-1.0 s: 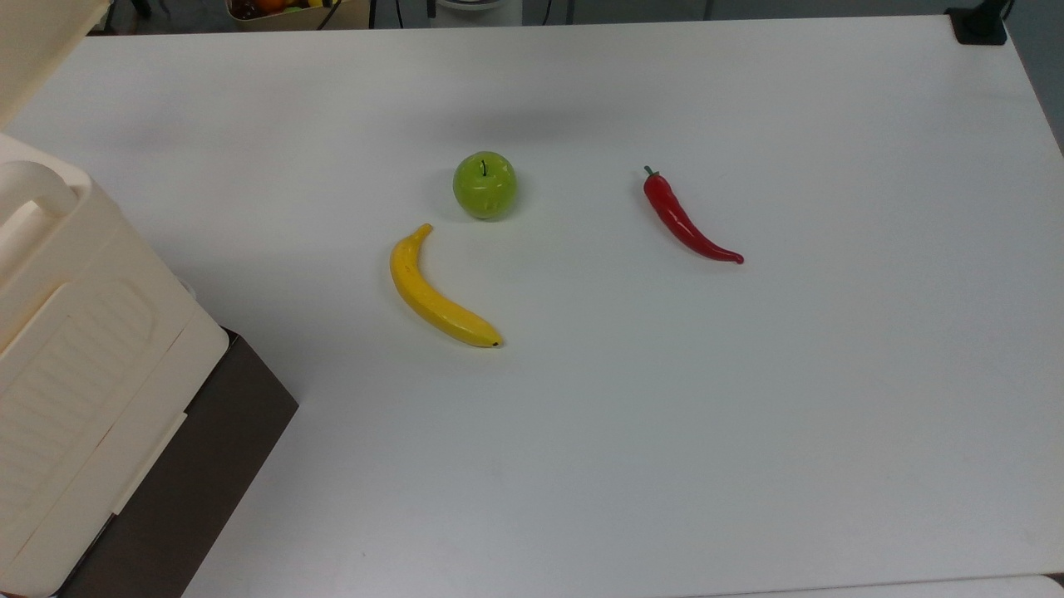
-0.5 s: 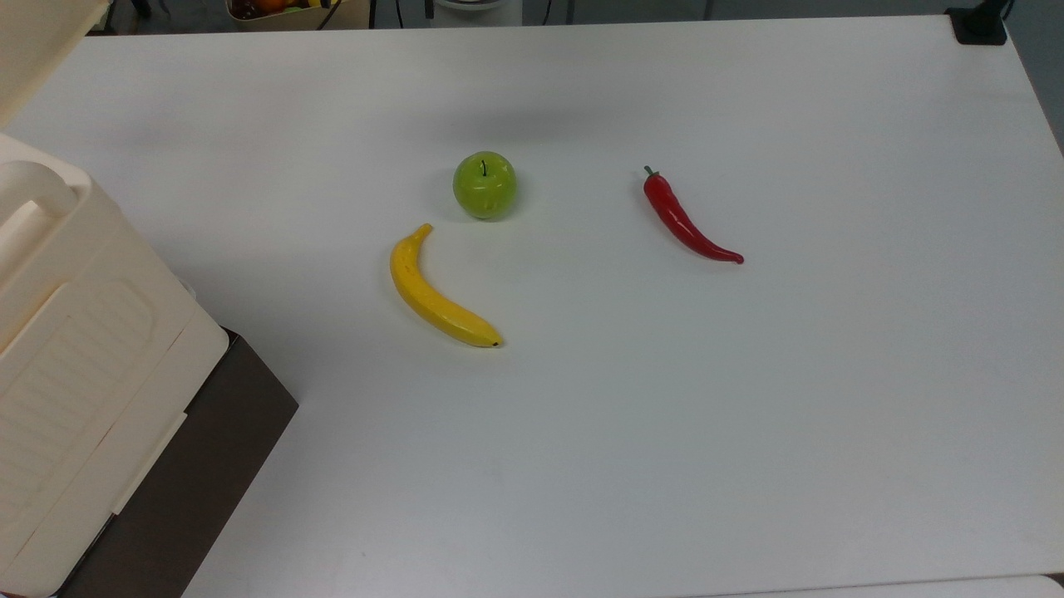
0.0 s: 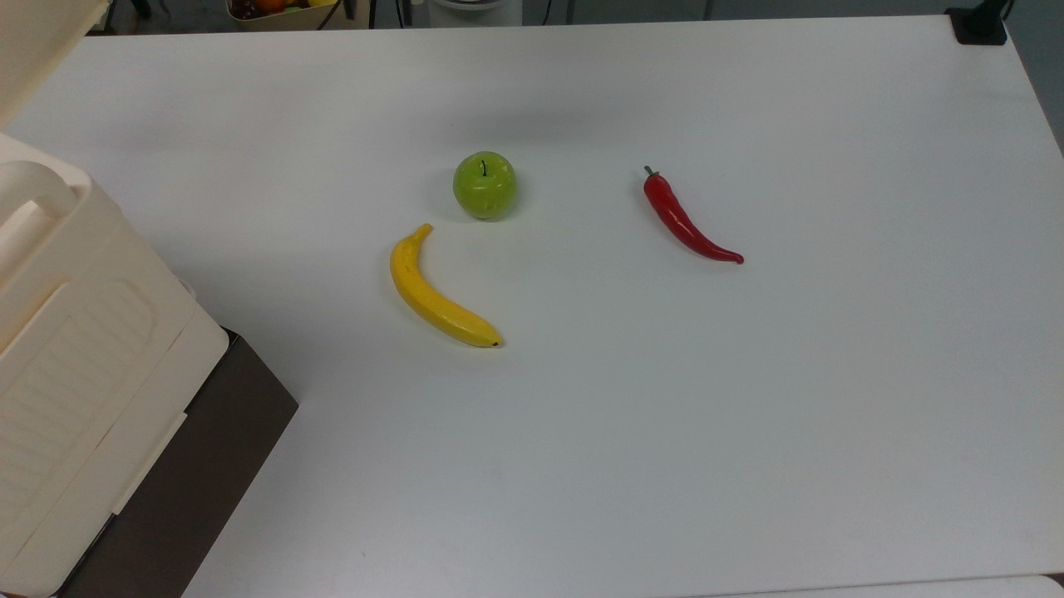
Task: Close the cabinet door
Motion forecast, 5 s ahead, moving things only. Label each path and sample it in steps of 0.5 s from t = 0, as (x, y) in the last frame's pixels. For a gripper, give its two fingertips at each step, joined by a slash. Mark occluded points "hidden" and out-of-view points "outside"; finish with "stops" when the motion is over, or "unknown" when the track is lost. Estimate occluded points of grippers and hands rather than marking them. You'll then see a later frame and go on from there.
cream plastic cabinet door: (7, 30) (7, 30) (7, 30) (7, 30) (7, 30) (7, 30) (7, 30) (37, 43) (82, 95) (77, 159) hidden
gripper: (350, 15)/(410, 21) (380, 22)/(381, 22) (338, 13)/(339, 13) outside outside outside outside outside (62, 57)/(63, 57) (42, 155)/(43, 155) (15, 179)/(15, 179)

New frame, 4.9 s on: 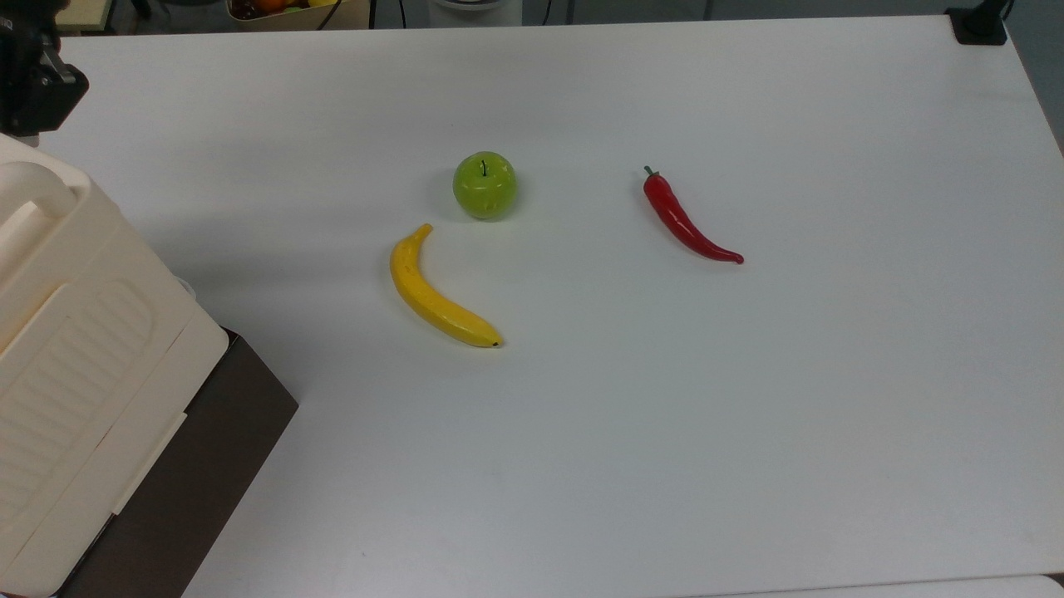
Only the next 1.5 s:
gripper: (15, 179)/(15, 179) (41, 185)/(42, 186) (257, 143)/(258, 143) (404, 87)/(405, 87)

